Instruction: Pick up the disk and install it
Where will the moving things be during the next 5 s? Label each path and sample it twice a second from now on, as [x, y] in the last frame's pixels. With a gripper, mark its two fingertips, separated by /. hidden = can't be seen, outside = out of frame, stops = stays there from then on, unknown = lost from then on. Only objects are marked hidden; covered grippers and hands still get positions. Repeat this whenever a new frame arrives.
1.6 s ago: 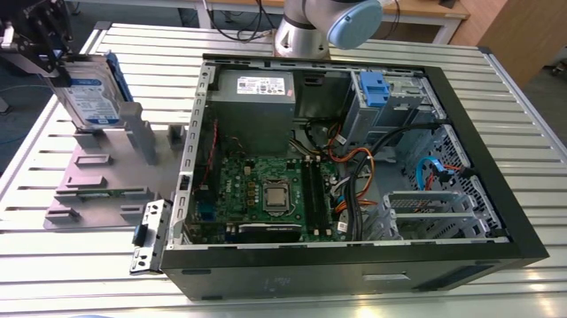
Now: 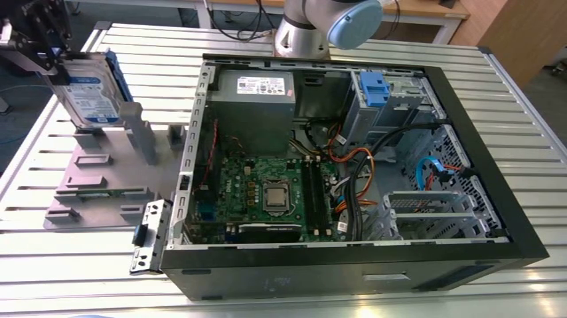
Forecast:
gripper: [71, 73]/[65, 84] [71, 72]/[64, 83] [71, 72]/[64, 82] [70, 71]/[63, 82] [70, 70]/[63, 81] [69, 69]/[62, 80] [68, 68]/[62, 79] [68, 68]/[61, 79] [67, 65]/[60, 76] stops

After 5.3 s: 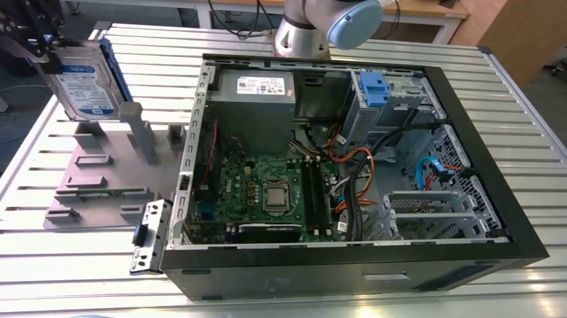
hard disk in blue caddy: [85, 81] [84, 79] [83, 77] [82, 75] [81, 74] [81, 74] [81, 73] [81, 73] stops
gripper: [65, 62]/[57, 73] [64, 61]/[57, 72] [62, 58]/[54, 69] [61, 56]/[53, 67] [59, 53]/[51, 64] [59, 53]/[51, 64] [59, 52]/[51, 63] [58, 52]/[50, 62] [58, 51]/[50, 61] stops

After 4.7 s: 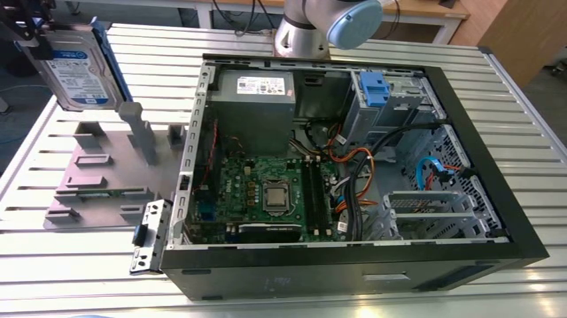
hard disk in blue caddy: [79, 69] [78, 68] [78, 68] [78, 67] [77, 67] [76, 66] [76, 63] [74, 60] stops
gripper: [56, 48]/[48, 59] [56, 48]/[48, 58] [55, 47]/[47, 58] [55, 46]/[47, 57] [55, 46]/[46, 56] [54, 44]/[45, 55] [50, 39]/[42, 50] [50, 38]/[41, 49] [49, 36]/[40, 47] stops

